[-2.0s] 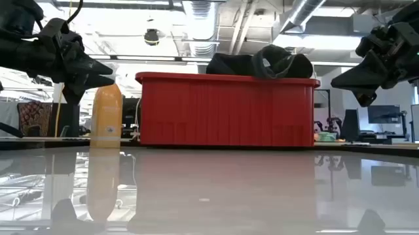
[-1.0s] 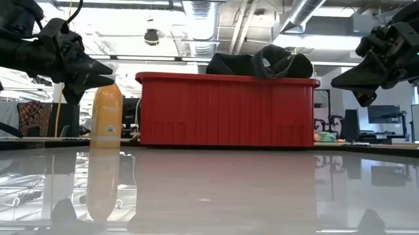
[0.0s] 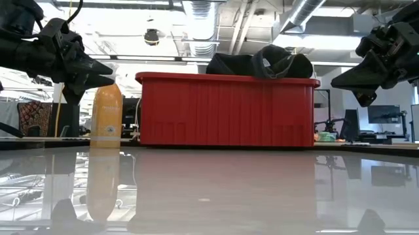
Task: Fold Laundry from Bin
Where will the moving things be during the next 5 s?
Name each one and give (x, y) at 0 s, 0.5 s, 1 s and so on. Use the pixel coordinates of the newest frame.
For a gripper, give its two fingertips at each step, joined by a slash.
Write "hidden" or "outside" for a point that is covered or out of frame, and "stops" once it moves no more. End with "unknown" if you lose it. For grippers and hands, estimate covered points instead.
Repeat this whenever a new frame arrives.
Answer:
dark blue jeans: (245, 88) (245, 88) (245, 88) (245, 88) (245, 88) (245, 87) (244, 86) (247, 69) (232, 47) (258, 41) (263, 67)
left gripper: (113, 71)/(115, 82) (115, 65)/(116, 76) (117, 60)/(117, 70) (123, 39)/(125, 50) (144, 39)/(146, 47) (153, 40)/(155, 49) (155, 43)/(155, 52) stops
right gripper: (332, 81)/(331, 86) (329, 61)/(328, 66) (325, 41)/(325, 46) (326, 12)/(327, 17) (310, 32)/(313, 39) (296, 47)/(300, 54) (285, 61)/(289, 63) (274, 23)/(278, 26) outside outside outside

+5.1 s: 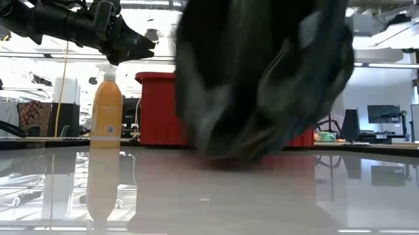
dark blue jeans: (262, 73) (257, 83) (253, 93) (252, 114) (252, 118) (251, 119) (246, 113) (199, 94) (128, 70) (121, 82) (115, 95)
left gripper: (156, 45)/(155, 55) (154, 48)/(151, 57) (152, 50)/(147, 60) (152, 58)/(155, 71) (154, 61)/(168, 78) (162, 89)/(160, 102) (156, 80)/(155, 87) outside outside outside outside
right gripper: outside outside outside (255, 43)/(264, 50) (244, 57)/(266, 62) (243, 73)/(257, 76) (231, 44)/(236, 47) (243, 34)/(247, 37) (280, 51)/(283, 54) (268, 59)/(272, 63) (247, 69)/(251, 75)

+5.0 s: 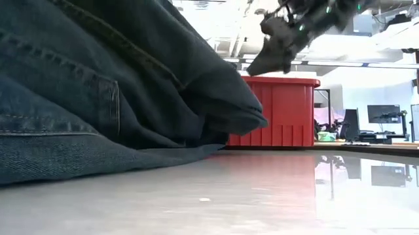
dark blue jeans: (115, 95) (115, 94) (116, 94) (117, 93) (131, 73) (167, 54) (187, 85) (192, 91) (193, 93) (177, 102) (170, 111)
left gripper: outside outside outside outside outside outside outside outside outside (16, 39)/(13, 40) (12, 77)/(8, 78)
right gripper: (247, 69)/(251, 75) (233, 61)/(236, 67) (218, 54)/(222, 59) (204, 46)/(207, 50) (259, 16)/(262, 20) outside outside outside (363, 65)/(368, 67) (340, 108)/(346, 109) (354, 117)/(372, 122)

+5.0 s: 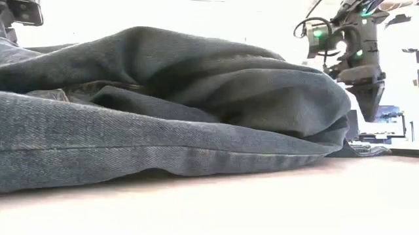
dark blue jeans: (170, 111) (169, 112) (168, 113) (168, 113) (169, 112) (170, 112) (172, 112) (175, 112) (175, 114) (177, 115) (179, 116)
right gripper: (354, 117)/(372, 122) (320, 136)/(335, 140) (321, 145)/(332, 147) (324, 146)/(331, 147) (328, 146)/(334, 147) (332, 145)/(337, 146) (341, 125)/(346, 126) (358, 96)/(362, 95) (359, 129)/(367, 128) (360, 118)/(367, 117) (361, 107)/(367, 107)

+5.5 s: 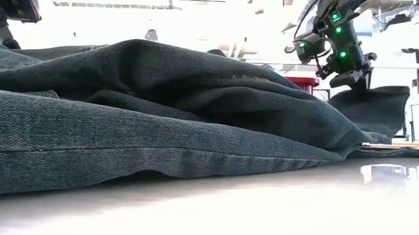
dark blue jeans: (180, 117) (172, 116) (157, 105) (157, 106) (157, 107) (157, 99) (161, 101) (168, 121) (174, 128) stops
left gripper: (12, 77)/(8, 78) (5, 36)/(1, 37) outside outside outside outside outside outside outside (10, 62)/(0, 65) (35, 79)/(10, 83)
right gripper: (362, 97)/(367, 96) (351, 92)/(357, 91) (295, 41)/(299, 42) (242, 30)/(237, 45) (219, 60)/(223, 68) (232, 47)/(236, 51) (234, 57)/(238, 61) (247, 98)/(252, 101) (260, 109)/(265, 112) stops

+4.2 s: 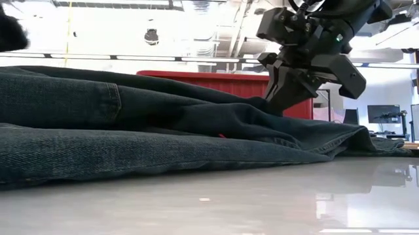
dark blue jeans: (174, 128) (174, 128) (174, 128) (174, 128) (174, 128) (174, 129) (174, 129) (171, 119) (168, 108) (173, 122) (179, 130)
left gripper: outside (10, 62)/(0, 65) (51, 90)/(16, 95) (54, 103)/(20, 107) (54, 115)/(24, 119) (49, 121)/(31, 124) (43, 127)/(38, 129) (46, 88)/(42, 89) (50, 48)/(45, 49) (60, 54)/(42, 63) (56, 88)/(36, 99)
right gripper: (262, 110)/(267, 113) (260, 110)/(265, 113) (259, 110)/(264, 113) (258, 110)/(263, 113) (258, 110)/(263, 113) (258, 110)/(263, 113) (258, 110)/(263, 113) (258, 89)/(263, 92) (259, 68)/(263, 71) (258, 92)/(263, 95) (254, 104)/(260, 107)

